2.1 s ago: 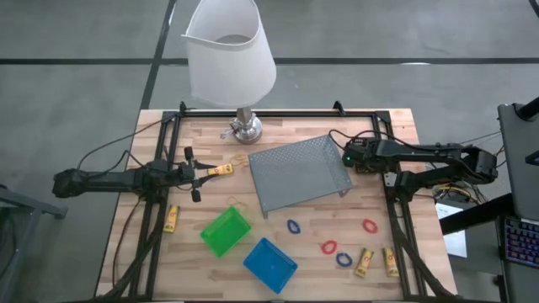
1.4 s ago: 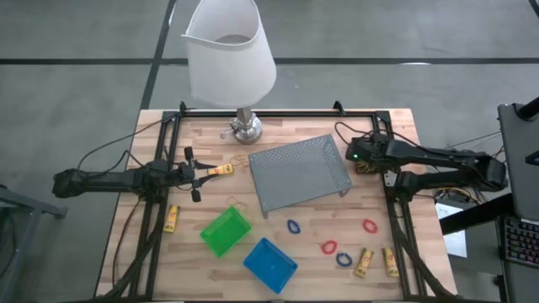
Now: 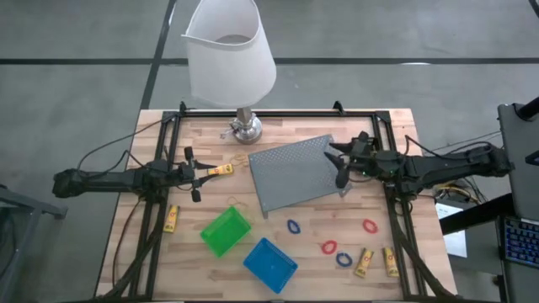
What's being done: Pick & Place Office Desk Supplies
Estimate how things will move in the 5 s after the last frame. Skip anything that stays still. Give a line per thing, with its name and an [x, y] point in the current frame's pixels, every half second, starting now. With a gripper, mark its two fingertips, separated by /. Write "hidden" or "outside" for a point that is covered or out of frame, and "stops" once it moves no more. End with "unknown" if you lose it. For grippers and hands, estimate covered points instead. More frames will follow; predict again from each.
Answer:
robot's left gripper: [218, 167]/[219, 174] [218, 167]/[219, 174] [218, 167]/[219, 174] [218, 167]/[219, 174] [218, 168]/[219, 174] [218, 167]/[219, 174] [218, 168]/[219, 174] [218, 167]/[219, 174] [218, 169]/[219, 175] [219, 163]/[220, 170] [226, 155]/[228, 160]
robot's right gripper: [324, 152]/[328, 145] [314, 166]/[318, 158] [304, 175]/[306, 165] [305, 183]/[305, 173] [306, 192]/[305, 183] [305, 188]/[305, 179] [312, 178]/[312, 171] stops

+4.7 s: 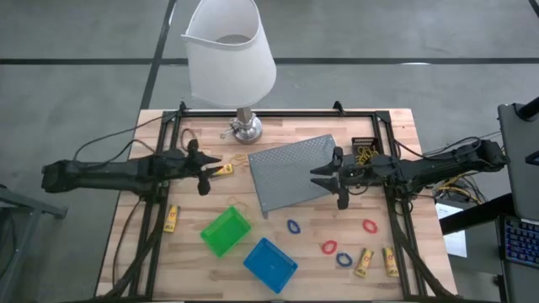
robot's left gripper: [222, 161]/[224, 167] [226, 152]/[229, 156] [225, 157]/[229, 160] [228, 155]/[231, 159] [229, 157]/[233, 160] [230, 156]/[234, 160] [230, 157]/[234, 160] [232, 158]/[232, 158] [235, 153]/[235, 153] [234, 142]/[234, 142] [237, 148]/[237, 148]

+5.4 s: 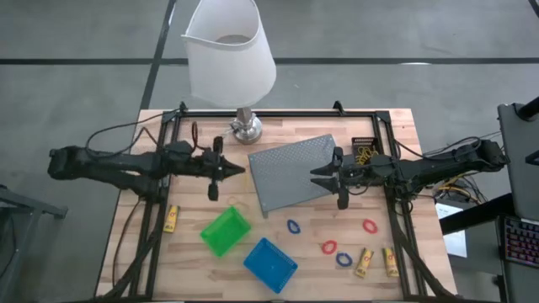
yellow rubber band: [245, 180] [254, 183] [258, 183] [259, 183] [265, 186] [265, 186] [265, 186] [265, 186] [265, 186] [265, 186] hidden
robot's left gripper: [246, 171]/[246, 171] [254, 174]/[254, 174] [258, 173]/[258, 173] [259, 173]/[259, 173] [265, 177]/[265, 177] stops
robot's right gripper: [310, 179]/[310, 173] [310, 179]/[310, 173] [310, 179]/[310, 173] [310, 179]/[310, 172] [305, 178]/[305, 172] [289, 176]/[290, 170] [276, 184]/[276, 177] [272, 187]/[273, 180] [272, 185]/[272, 179] [265, 188]/[266, 182] [253, 192]/[253, 186]

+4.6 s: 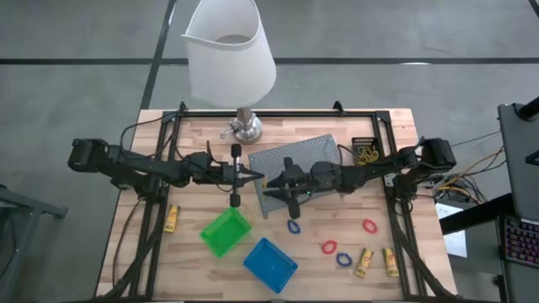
yellow rubber band: [265, 186] hidden hidden hidden hidden hidden hidden hidden [368, 159] stops
robot's left gripper: [264, 176]/[264, 176] [264, 176]/[264, 177] [264, 177]/[264, 177] [264, 176]/[264, 177] [264, 171]/[264, 181] [263, 169]/[263, 181] [263, 167]/[263, 180] stops
robot's right gripper: [262, 192]/[262, 186] [253, 191]/[253, 186] [253, 188]/[253, 188] [253, 188]/[253, 188] [253, 188]/[253, 188] [263, 186]/[263, 186] [301, 165]/[301, 165] [346, 145]/[346, 145] [358, 139]/[358, 139] [370, 138]/[370, 138] [373, 143]/[373, 143]

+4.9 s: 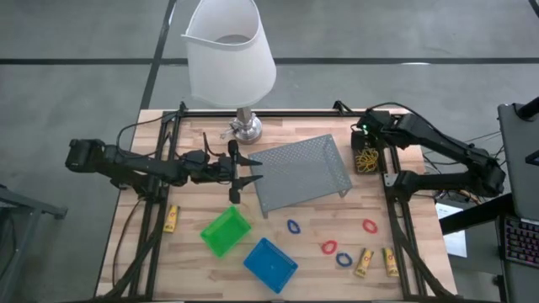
robot's left gripper: [262, 164]/[263, 176] [262, 163]/[263, 175] [262, 163]/[263, 175] [262, 164]/[263, 175] [262, 164]/[263, 175] [262, 164]/[263, 176] [258, 164]/[258, 176] [240, 162]/[242, 172] [231, 169]/[233, 177] [230, 173]/[231, 181] [231, 179]/[231, 187]
robot's right gripper: [372, 141]/[372, 141] [367, 150]/[367, 150] [365, 154]/[365, 154] [364, 154]/[366, 153] [362, 154]/[367, 153] [362, 151]/[366, 151] [363, 143]/[365, 143] [344, 135]/[346, 134] [323, 138]/[324, 135] stops

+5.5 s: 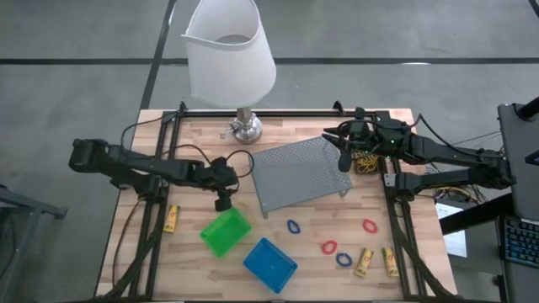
robot's left gripper: [237, 183]/[237, 191] [245, 187]/[245, 194] [246, 192]/[245, 199] [237, 203]/[237, 209] [232, 213]/[231, 219] [239, 201]/[237, 208] [240, 198]/[238, 204] [239, 196]/[237, 202] [239, 197]/[237, 203] [239, 200]/[237, 206] [238, 204]/[238, 204]

